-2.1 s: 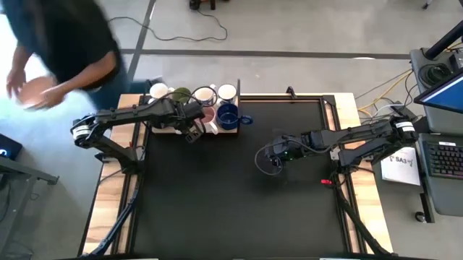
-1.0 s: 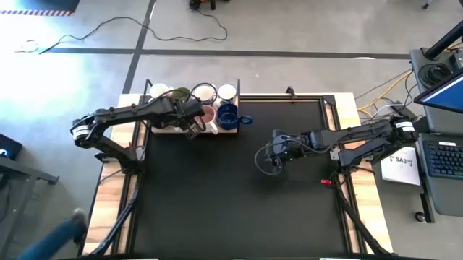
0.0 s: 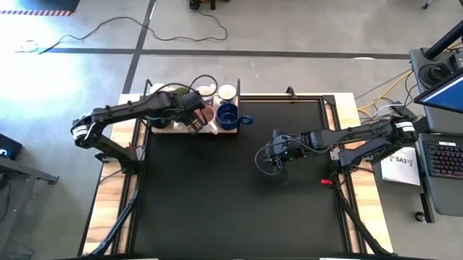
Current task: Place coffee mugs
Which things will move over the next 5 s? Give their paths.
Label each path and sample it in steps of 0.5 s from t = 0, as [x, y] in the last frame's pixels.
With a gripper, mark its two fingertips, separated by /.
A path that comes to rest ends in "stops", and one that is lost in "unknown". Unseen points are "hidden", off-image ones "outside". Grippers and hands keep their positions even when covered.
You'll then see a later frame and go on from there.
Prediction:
left gripper: [187, 121]/[182, 114] [188, 131]/[184, 124] [197, 152]/[195, 145] [196, 160]/[195, 154] [194, 156]/[193, 150] [191, 153]/[190, 147] [186, 147]/[184, 142] [180, 141]/[178, 136] [172, 134]/[170, 130] [162, 125]/[159, 121] [161, 122]/[158, 119]
right gripper: [275, 156]/[274, 149] [272, 152]/[272, 146] [273, 149]/[273, 143] [278, 151]/[278, 146] [280, 153]/[281, 148] [280, 154]/[281, 149] [287, 149]/[287, 145] [293, 145]/[294, 140] [297, 142]/[297, 138] [297, 142]/[297, 137] [300, 140]/[302, 136]

